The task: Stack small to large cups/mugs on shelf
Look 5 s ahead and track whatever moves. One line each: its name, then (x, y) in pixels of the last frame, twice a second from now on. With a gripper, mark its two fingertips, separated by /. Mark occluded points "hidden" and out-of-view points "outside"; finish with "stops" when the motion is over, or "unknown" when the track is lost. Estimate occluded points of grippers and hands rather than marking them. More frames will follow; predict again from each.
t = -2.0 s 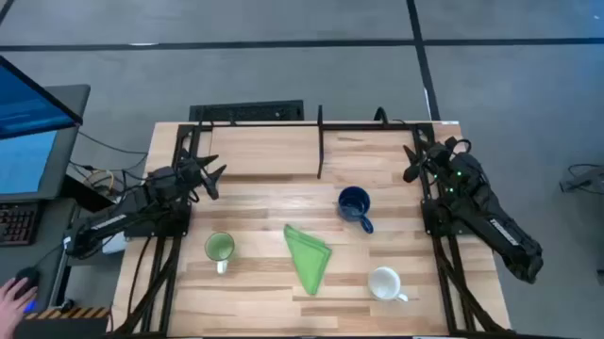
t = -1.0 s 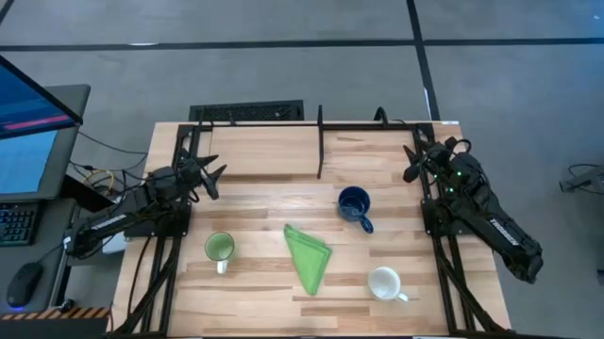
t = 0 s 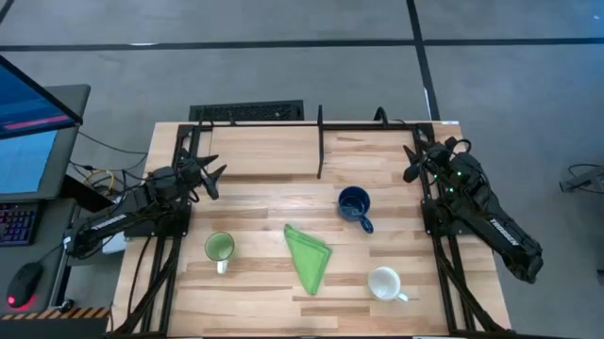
robot's right gripper: (403, 146)/(414, 138) (403, 146)/(414, 138) (403, 146)/(414, 138) (403, 146)/(414, 138) (403, 146)/(414, 138) (403, 146)/(414, 137) (402, 143)/(409, 134) (387, 141)/(393, 130) (364, 155)/(369, 141) (350, 202)/(351, 186) (344, 225)/(343, 210)

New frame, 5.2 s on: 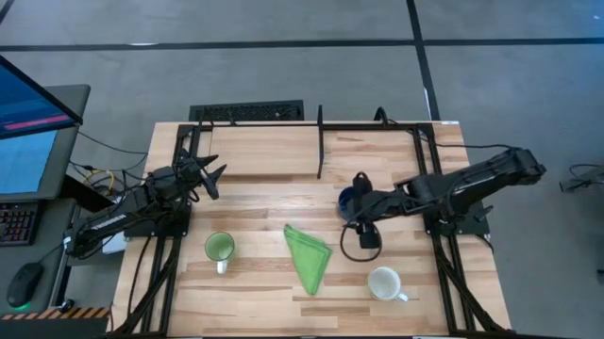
robot's right gripper: (343, 227)/(342, 211) (340, 227)/(338, 210) (345, 215)/(344, 197) (354, 196)/(357, 180) (356, 189)/(362, 175) (361, 191)/(370, 179) (362, 199)/(372, 188) (357, 203)/(366, 191) (349, 201)/(359, 189) stops

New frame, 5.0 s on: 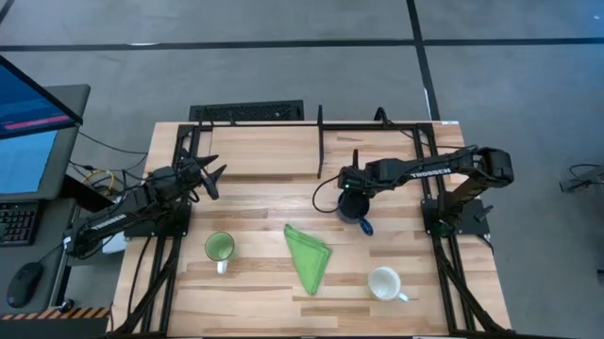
blue mug: (353, 208) (344, 208) (334, 208) (325, 208) (303, 187) (286, 168) (292, 158) (297, 149) stops
robot's right gripper: (350, 197)/(355, 191) (351, 195)/(352, 193) (348, 194)/(349, 193) (329, 193)/(330, 192) (306, 176)/(307, 174) (287, 147)/(288, 146) (286, 141)/(287, 140) (306, 136)/(307, 135) stops

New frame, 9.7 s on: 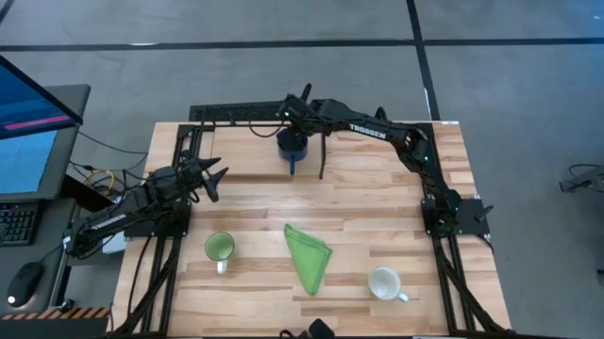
robot's left gripper: (222, 159)/(229, 168) (222, 159)/(229, 168) (222, 159)/(229, 168) (224, 161)/(230, 170) (225, 163)/(231, 172) (225, 163)/(231, 172) (225, 162)/(231, 171) (224, 161)/(230, 170) (225, 161)/(230, 170) (227, 164)/(233, 175) (222, 165)/(224, 182)
robot's right gripper: (295, 130)/(301, 125) (295, 123)/(301, 117) (324, 124)/(330, 116) (345, 156)/(349, 146) (362, 160)/(366, 151) (369, 183)/(371, 175) (371, 187)/(373, 179) (376, 187)/(379, 179) (390, 169)/(394, 162) stops

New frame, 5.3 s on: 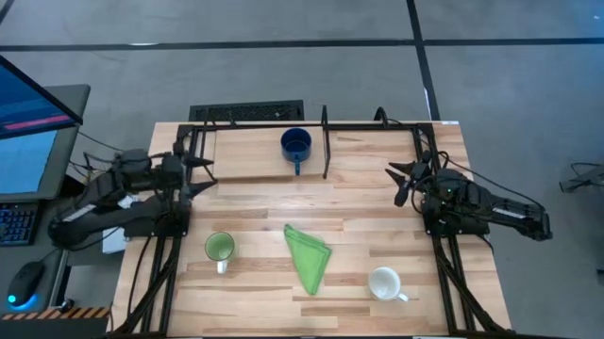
robot's left gripper: (214, 162)/(217, 180) (220, 185)/(219, 202) (222, 209)/(222, 227) (222, 220)/(224, 238) (221, 226)/(223, 244) (218, 227)/(222, 245) (219, 229)/(221, 242) (221, 230)/(222, 238) (222, 231)/(223, 235) stops

